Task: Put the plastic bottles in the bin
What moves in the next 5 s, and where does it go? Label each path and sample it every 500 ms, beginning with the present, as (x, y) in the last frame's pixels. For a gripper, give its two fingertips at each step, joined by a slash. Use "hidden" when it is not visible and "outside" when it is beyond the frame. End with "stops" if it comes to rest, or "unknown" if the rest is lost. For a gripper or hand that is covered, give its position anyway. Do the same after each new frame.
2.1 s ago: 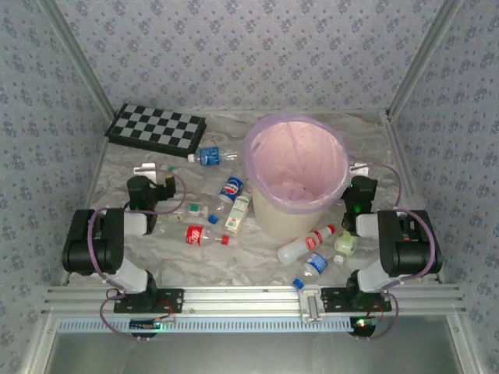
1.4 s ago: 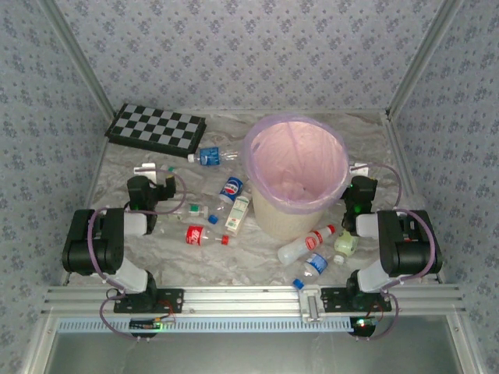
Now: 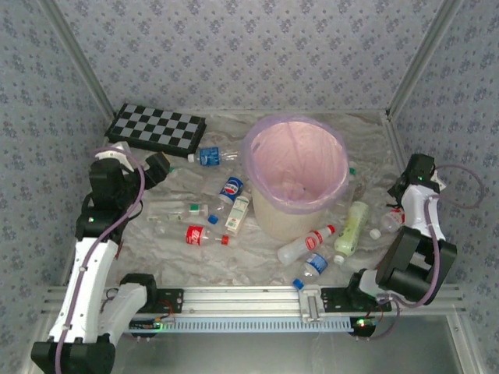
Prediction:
clear bottle with white cap and red label: (396, 219) (394, 215) (391, 197) (382, 147) (340, 120) (295, 163) (294, 171) (294, 180) (294, 185) stops
robot's left gripper: (138, 170)/(162, 157) (140, 173)/(164, 160) (149, 161)/(170, 148) (214, 127)/(233, 124) (231, 149)/(246, 147) (231, 156)/(244, 153) (233, 154)/(246, 151) (236, 158)/(248, 154) (221, 130)/(240, 128) (244, 149)/(260, 152) (251, 147)/(260, 148)
robot's right gripper: (402, 196)/(421, 216) (395, 199)/(411, 217) (390, 190)/(403, 203) (399, 128)/(412, 138) (312, 101)/(326, 102) (283, 155)/(297, 151) (278, 180)/(294, 176) (275, 180)/(302, 173) (302, 146)/(335, 144) (360, 181)/(389, 196) (345, 217)/(366, 231)

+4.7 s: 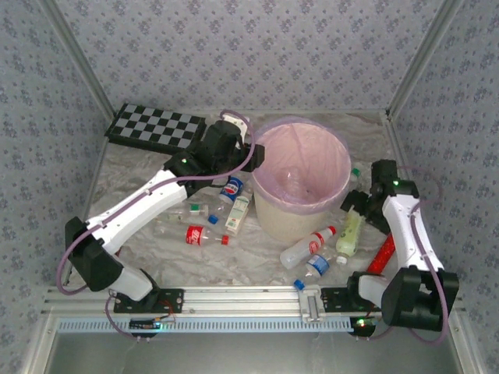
yellow-green bottle: (351, 230) (350, 230) (351, 227) (353, 206) (332, 187) (311, 167) (295, 164) (288, 178) (285, 184) (281, 182) (279, 181)
robot's left gripper: (247, 149)/(260, 151) (254, 146)/(259, 146) (250, 144)/(252, 144) (250, 139)/(252, 139) stops
robot's right gripper: (349, 209)/(376, 225) (344, 222)/(363, 235) (344, 222)/(358, 232) (361, 193)/(370, 200) (386, 133)/(395, 139) (307, 126)/(316, 128) (290, 167)/(300, 166) (283, 187)/(292, 186) (277, 193)/(286, 192) (275, 187)/(301, 186) (300, 145)/(331, 149)

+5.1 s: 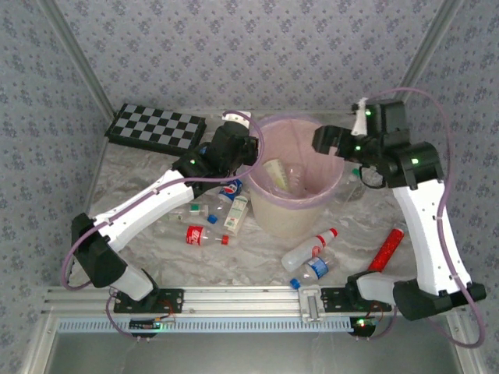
clear bottle with green neck band: (345, 190) (345, 190) (345, 190) (345, 190) (347, 185) (357, 166) (363, 126) (314, 137) (293, 167) (290, 178) (290, 178)
robot's right gripper: (318, 139)/(349, 146) (363, 152)/(392, 168) (359, 170)/(379, 190) (333, 181)/(353, 198) (340, 186)/(351, 194) (348, 175)/(360, 183) (361, 127)/(376, 134) (301, 136)/(317, 137) (283, 180)/(297, 179) (276, 187)/(300, 188) (275, 184)/(303, 183)

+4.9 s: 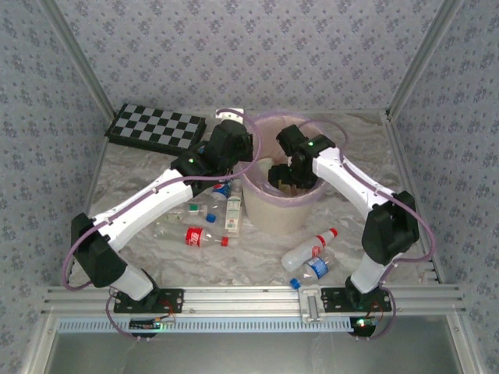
small bottle with blue cap and label: (314, 270) (314, 270) (314, 270) (314, 270) (314, 270) (314, 270) (314, 270) (316, 265) (328, 247) (340, 207) (334, 161)
frosted bottle with red cap: (308, 249) (308, 249) (308, 249) (308, 249) (308, 249) (308, 249) (307, 247) (306, 237) (306, 236) (309, 239) (315, 248)
robot's right gripper: (276, 186)/(304, 186) (270, 157)/(300, 157) (300, 134)/(333, 137) (372, 161)/(399, 186) (328, 233)/(350, 257) (310, 252)/(330, 271) (311, 260)/(329, 277) (310, 258)/(324, 270) (324, 241)/(336, 250) (343, 200)/(357, 206) (369, 144)/(384, 148)

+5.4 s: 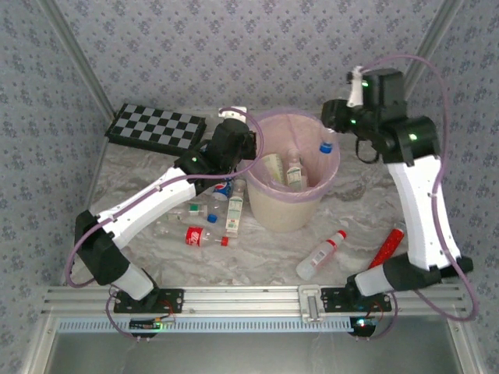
small bottle with blue cap and label: (330, 125) (308, 151) (294, 173) (293, 182) (295, 185) (296, 185) stops
frosted bottle with red cap: (320, 256) (317, 252) (313, 247) (312, 245) (314, 248) (316, 251) (316, 251) (312, 249) (313, 251) (322, 242) (346, 214)
robot's right gripper: (327, 111)/(341, 112) (293, 149)/(306, 147) (287, 177)/(299, 175) (281, 184)/(299, 180) (268, 156)/(298, 151) (335, 122)/(363, 134) (347, 194)/(370, 218) (314, 239)/(331, 263) (311, 237)/(324, 258) (320, 235)/(329, 248) (345, 207)/(356, 214)

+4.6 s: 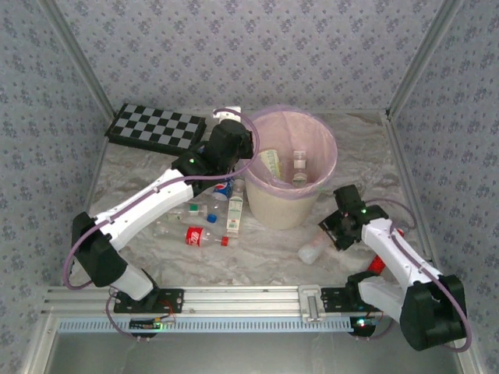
frosted bottle with red cap: (324, 240) (352, 207) (328, 186) (304, 164) (286, 158) (283, 168) (287, 171) (290, 174) (293, 174) (293, 174) (288, 175)
robot's left gripper: (243, 133)/(244, 133) (243, 133)/(244, 133) (244, 133)/(244, 133) (245, 134)/(245, 134) (245, 135)/(245, 135) (243, 137)/(243, 137) (241, 137)/(242, 137) (243, 137)/(243, 137) (264, 134)/(265, 134) (281, 148)/(282, 148) (249, 132)/(250, 132)
robot's right gripper: (323, 229)/(332, 241) (349, 199)/(361, 206) (379, 139)/(392, 145) (309, 125)/(320, 127) (279, 167)/(291, 164) (269, 185)/(289, 181) (268, 172)/(296, 167) (318, 136)/(351, 139) (367, 150)/(385, 167) (348, 150)/(362, 164) (335, 152)/(351, 163)

